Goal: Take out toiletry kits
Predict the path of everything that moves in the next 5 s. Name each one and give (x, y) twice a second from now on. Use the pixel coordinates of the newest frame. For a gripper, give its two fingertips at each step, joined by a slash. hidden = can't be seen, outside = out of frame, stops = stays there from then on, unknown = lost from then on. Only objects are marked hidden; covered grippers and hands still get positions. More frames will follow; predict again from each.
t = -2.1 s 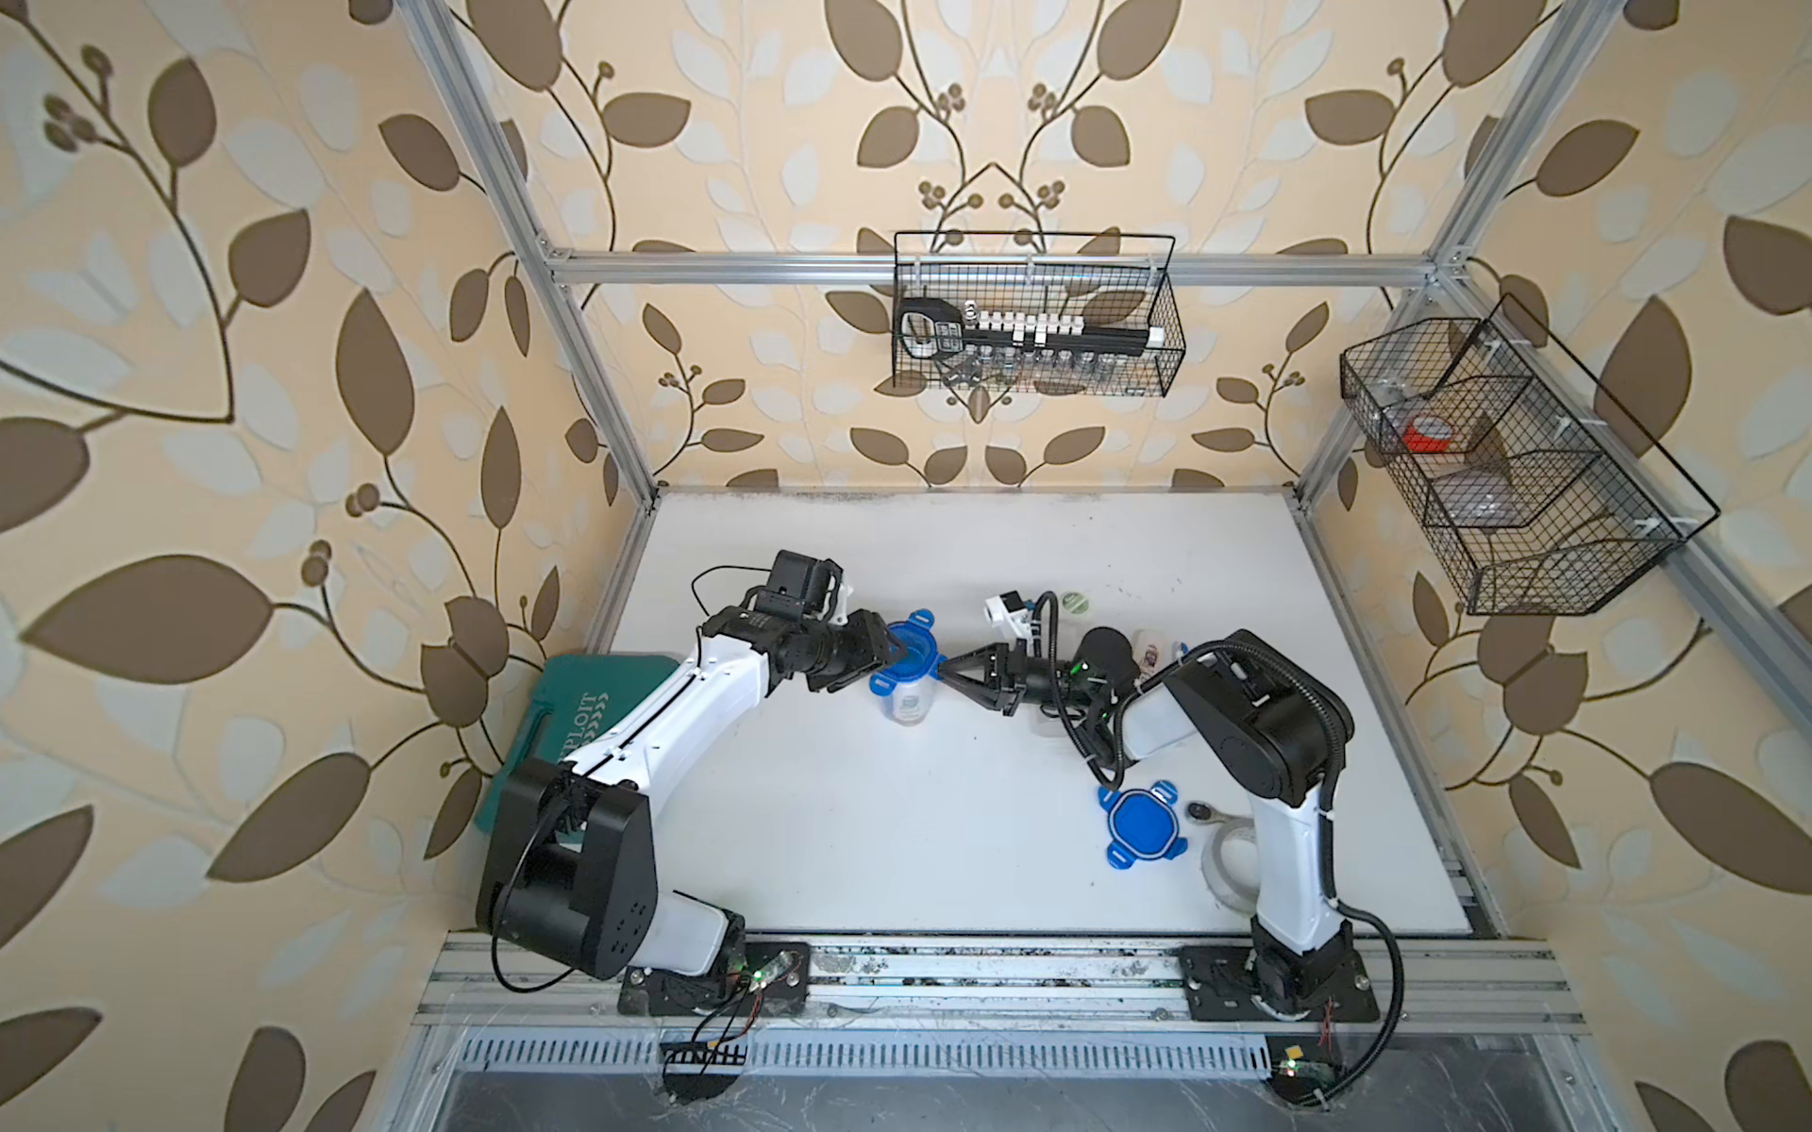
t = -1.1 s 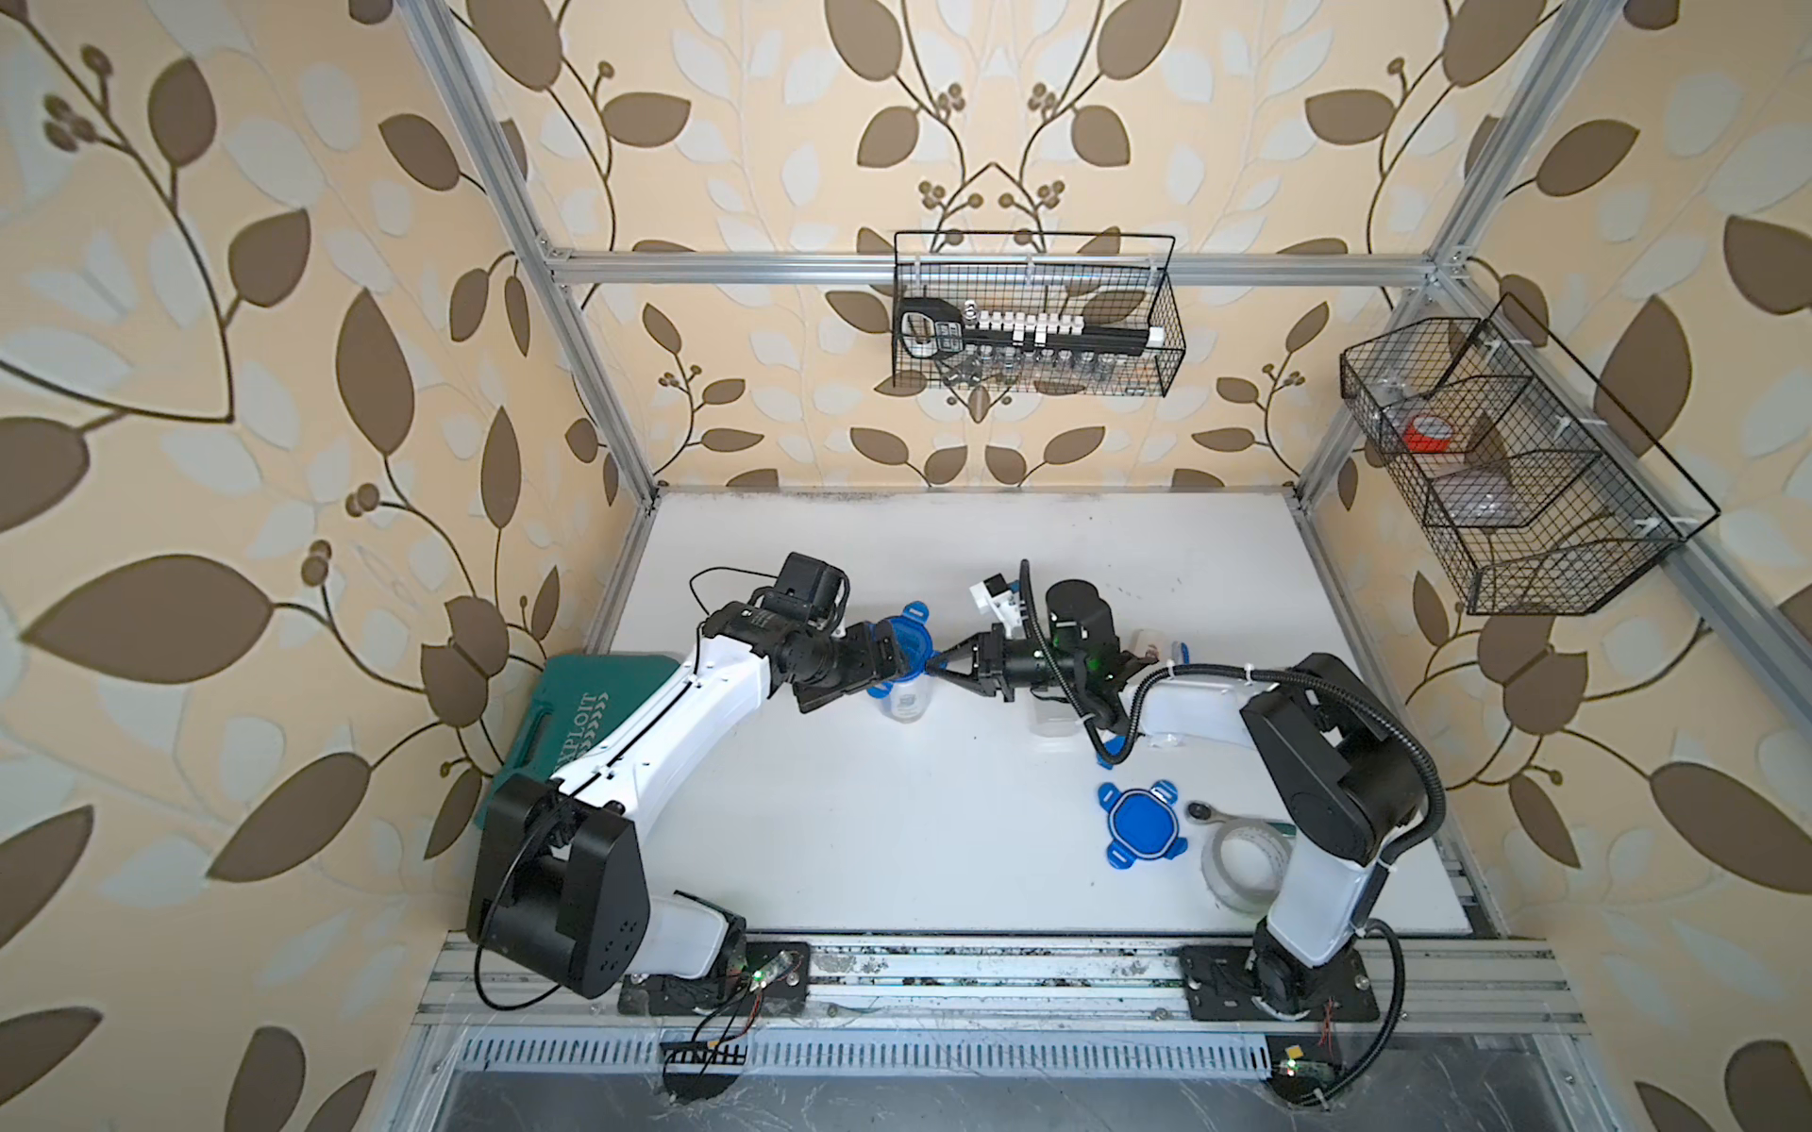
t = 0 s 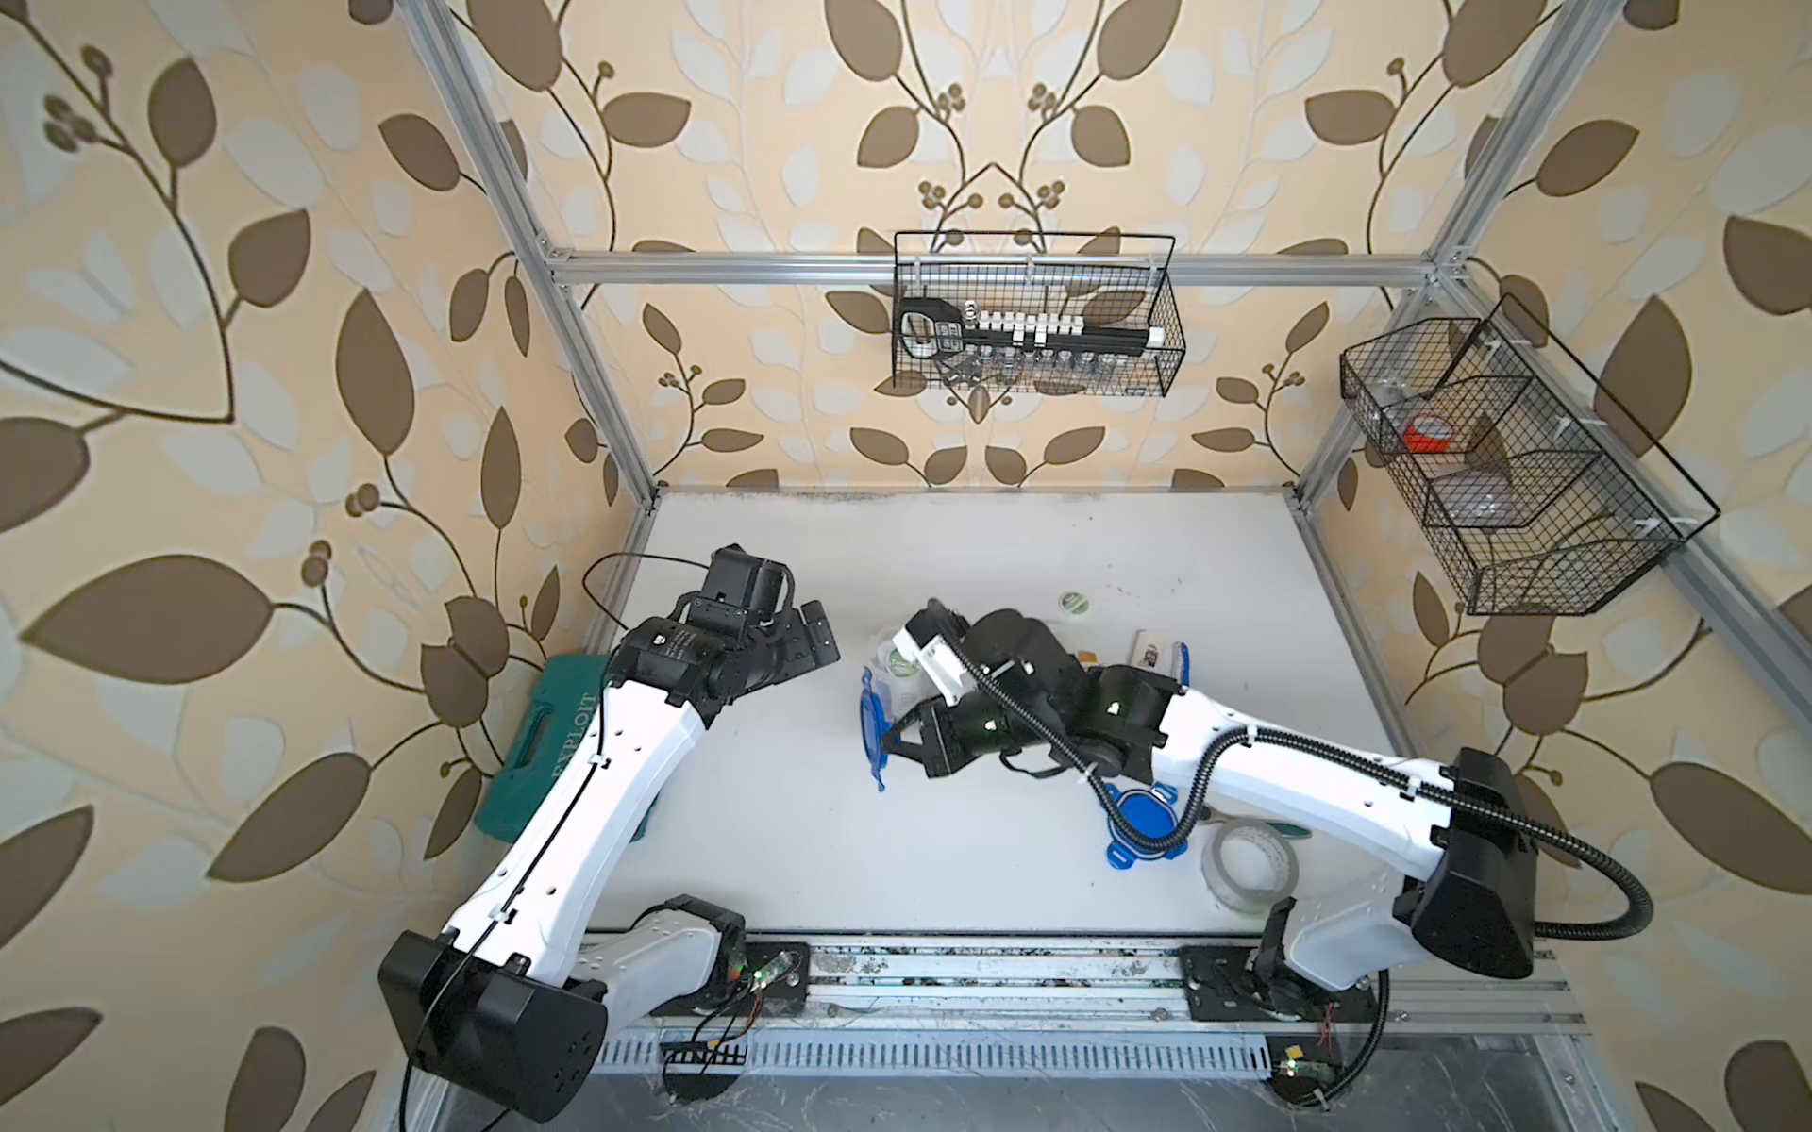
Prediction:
blue clip lid: (872, 730) (932, 821) (938, 832) stops
robot's left gripper: (748, 665)/(822, 635) (763, 683)/(828, 655) (765, 701)/(825, 674) (783, 708)/(835, 681) (791, 704)/(836, 678) (798, 693)/(840, 667) (822, 654)/(858, 628) (837, 684)/(867, 656) stops
robot's right gripper: (883, 741)/(885, 740) (960, 848)/(962, 846) (937, 872)/(944, 861) (917, 863)/(948, 830) (997, 798)/(1039, 790) (974, 791)/(1019, 782) (933, 738)/(980, 720) (898, 699)/(949, 674) (872, 684)/(925, 654) (873, 668)/(917, 643) (874, 667)/(913, 645)

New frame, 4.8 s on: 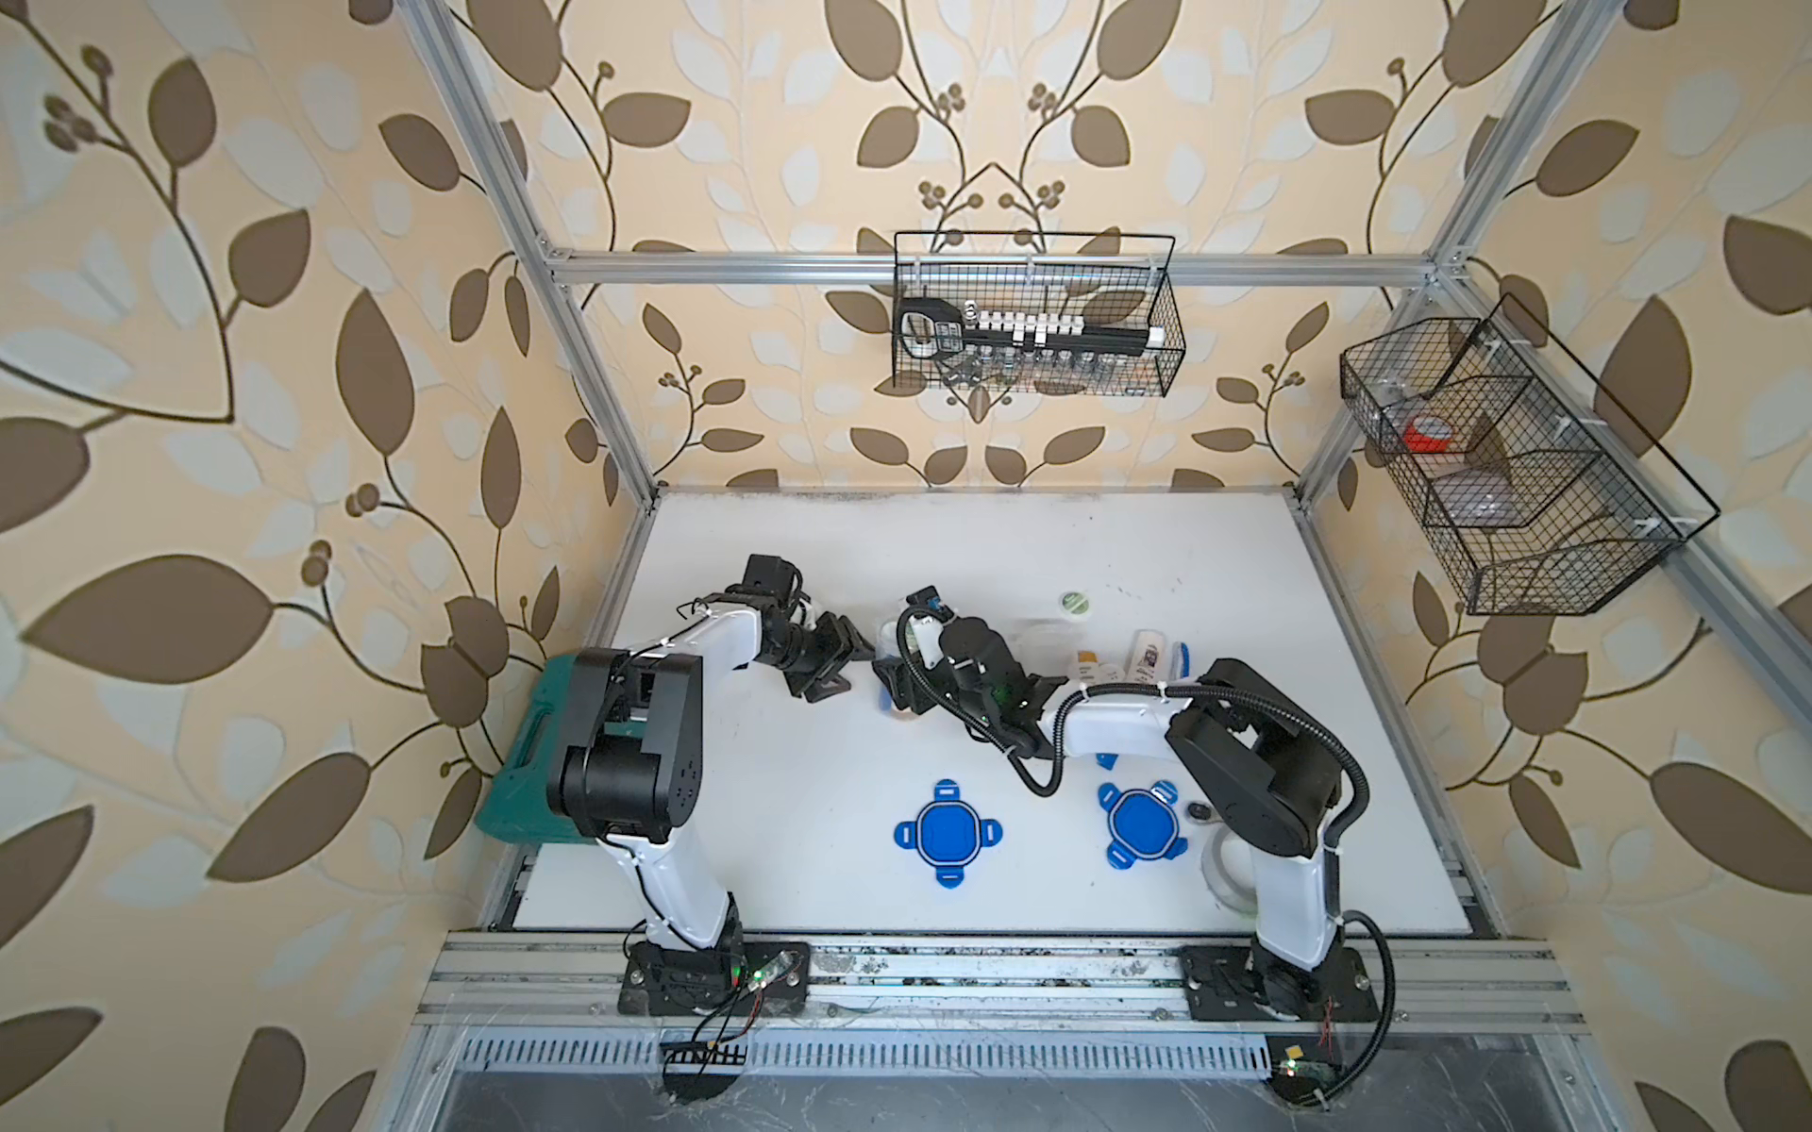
clear plastic container: (900, 676) (905, 705) (899, 717) (879, 721) (866, 722) (868, 726) (878, 730) (883, 735) (886, 739) (880, 745) (868, 754)
small round green soap: hidden hidden hidden hidden hidden (742, 730) (728, 755) stops
small white bottle with gold cap: (900, 685) (905, 713) (904, 726) (885, 730) (871, 730) (874, 732) (877, 733) (878, 735) (880, 741) (876, 746) (866, 754)
robot's left gripper: (852, 683)/(879, 656) (797, 667)/(832, 642) (785, 664)/(804, 648) (793, 677)/(808, 665) (796, 686)/(811, 673) (796, 691)/(812, 677) (793, 692)/(813, 675) (793, 690)/(813, 673) (781, 683)/(802, 666) stops
robot's right gripper: (875, 664)/(915, 642) (874, 698)/(910, 669) (880, 731)/(907, 690) (858, 744)/(878, 698) (847, 737)/(869, 688) (848, 749)/(875, 694) (873, 741)/(909, 689) (896, 759)/(931, 714) (901, 781)/(933, 737) (888, 785)/(918, 742) (885, 794)/(913, 754)

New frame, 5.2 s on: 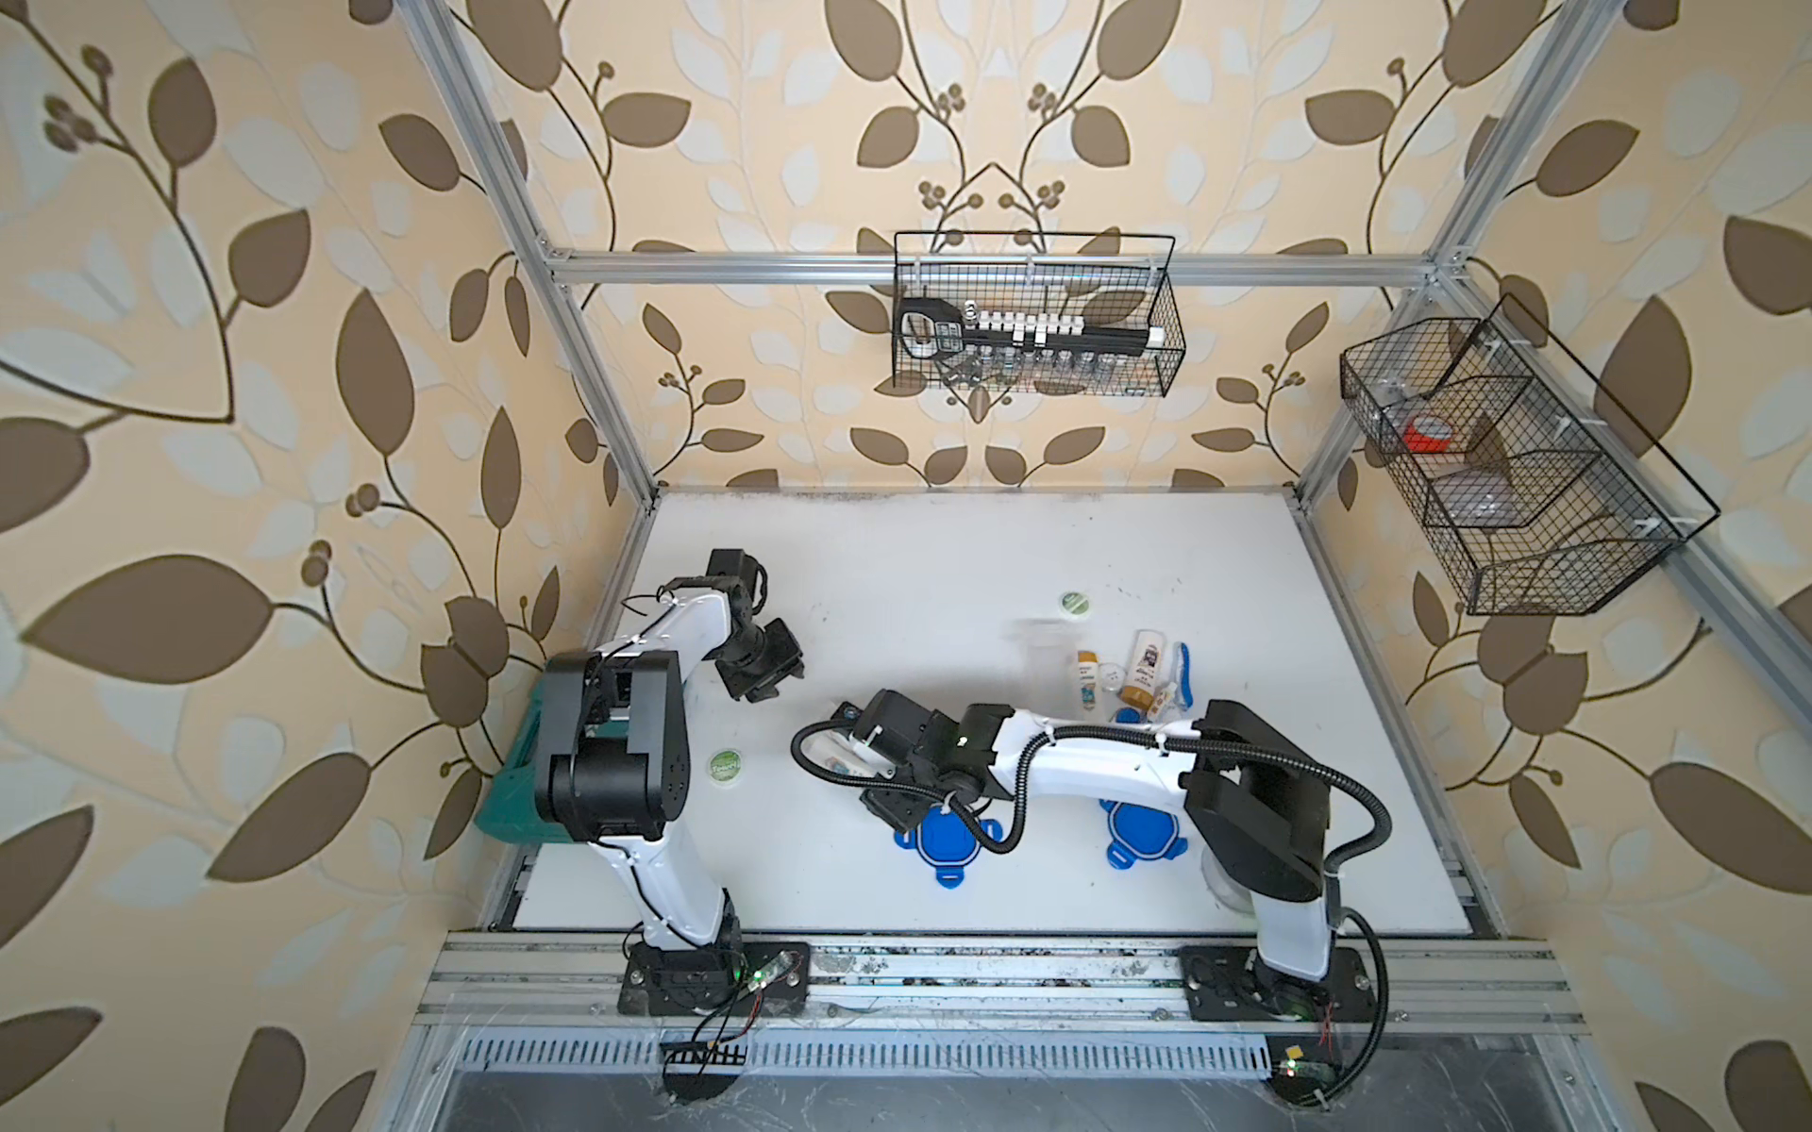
clear plastic container: (861, 758) (847, 766) (840, 773) (835, 780) (834, 788) (833, 796) stops
small white bottle with gold cap: (861, 758) (847, 766) (839, 773) (831, 779) (826, 785) (819, 788) (804, 780) (777, 761) (750, 742) (733, 730) (733, 730)
robot's right gripper: (873, 804)/(902, 765) (856, 811)/(888, 775) (853, 817)/(889, 784) (844, 818)/(882, 788) (851, 827)/(890, 798) (844, 839)/(883, 809) (854, 845)/(893, 814) stops

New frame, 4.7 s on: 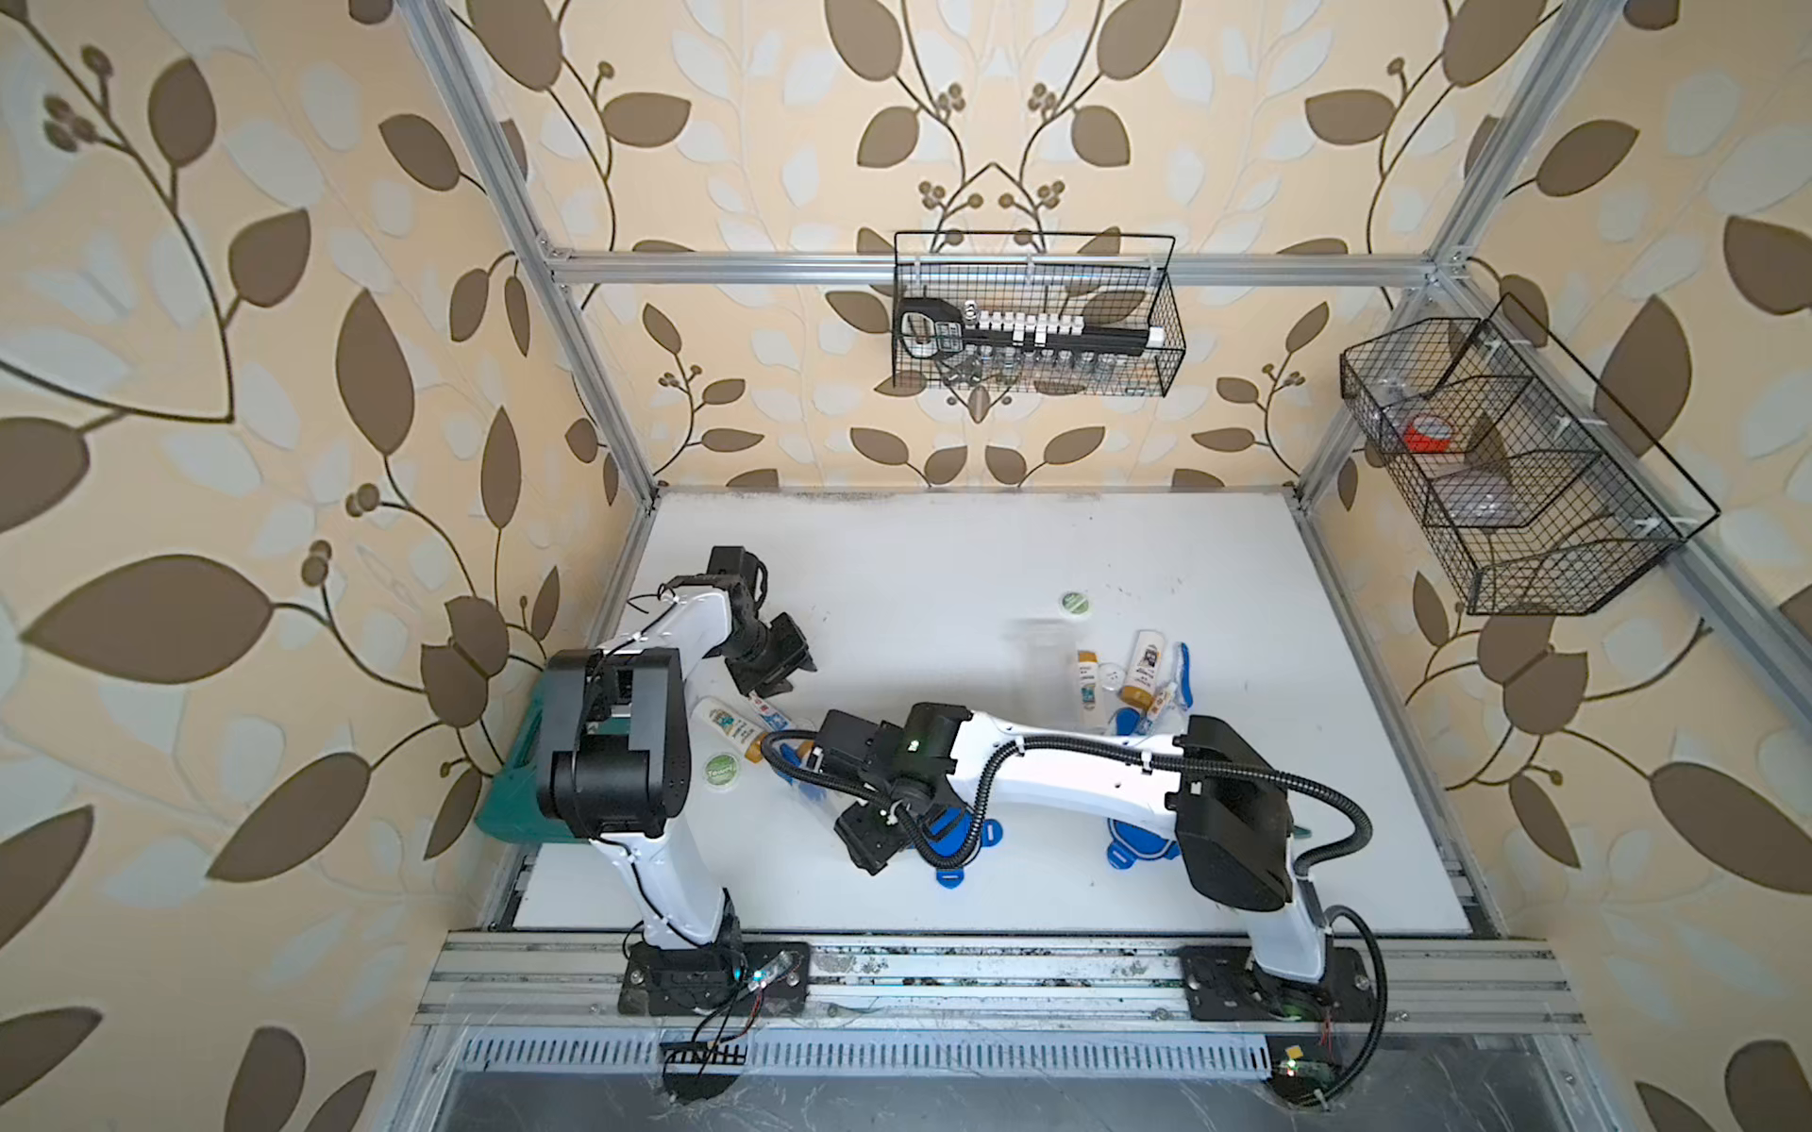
clear plastic container: (838, 809) (838, 809) (832, 807) (842, 814) (854, 821) (869, 795) (882, 761) (887, 728) (886, 715) stops
robot's right gripper: (859, 857)/(898, 824) (861, 856)/(900, 823) (854, 853)/(894, 819) (865, 863)/(904, 829) (872, 874)/(911, 839) (868, 868)/(908, 832) (873, 785)/(917, 762) (872, 750)/(919, 744) stops

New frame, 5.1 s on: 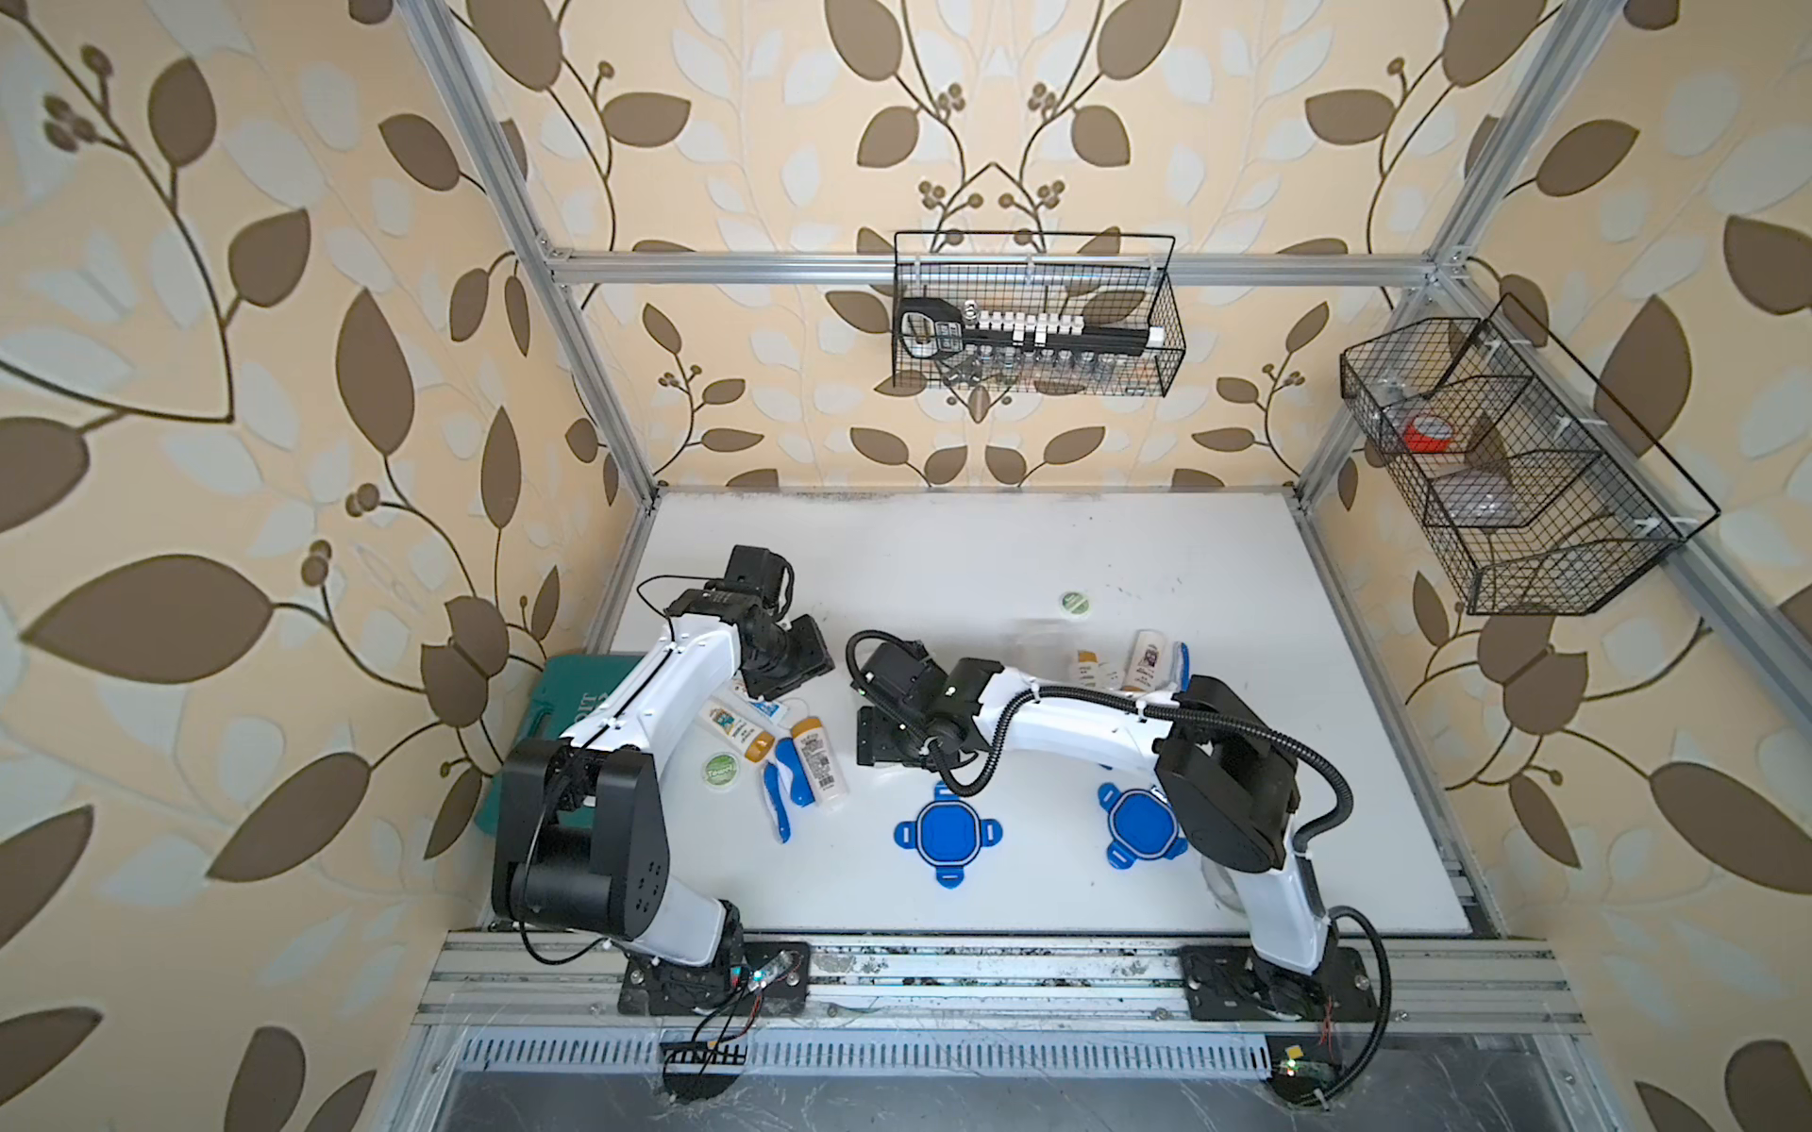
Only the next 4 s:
robot's left gripper: (800, 680)/(830, 664) (802, 680)/(832, 664) (803, 681)/(834, 665) (796, 668)/(834, 651) (758, 637)/(823, 614) (715, 647)/(782, 631) (709, 638)/(777, 624) (724, 650)/(791, 642) (740, 669)/(805, 665)
robot's right gripper: (862, 747)/(920, 750) (847, 752)/(906, 757) (844, 735)/(911, 734) (1005, 657)/(1075, 664) (1158, 631)/(1231, 650) (1241, 635)/(1315, 668) (1188, 650)/(1258, 659) stops

